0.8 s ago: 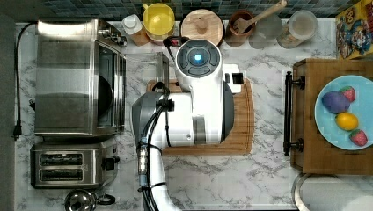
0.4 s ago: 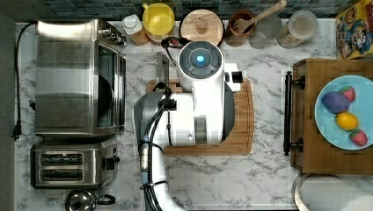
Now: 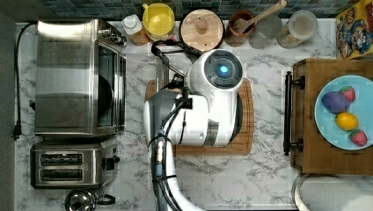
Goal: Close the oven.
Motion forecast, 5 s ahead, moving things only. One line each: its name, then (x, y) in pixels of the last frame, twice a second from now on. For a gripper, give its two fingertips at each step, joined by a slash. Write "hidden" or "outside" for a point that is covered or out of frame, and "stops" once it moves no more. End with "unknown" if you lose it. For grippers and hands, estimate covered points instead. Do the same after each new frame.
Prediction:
gripper: (195, 89)/(190, 86) (191, 92)/(187, 91) (196, 95)/(192, 94) (189, 90)/(186, 89) (185, 90)/(182, 88) (183, 95)/(180, 94) (182, 96)/(180, 95) (179, 92)/(177, 91) (174, 91)/(171, 91) (172, 92)/(169, 91) (169, 92)/(166, 91)

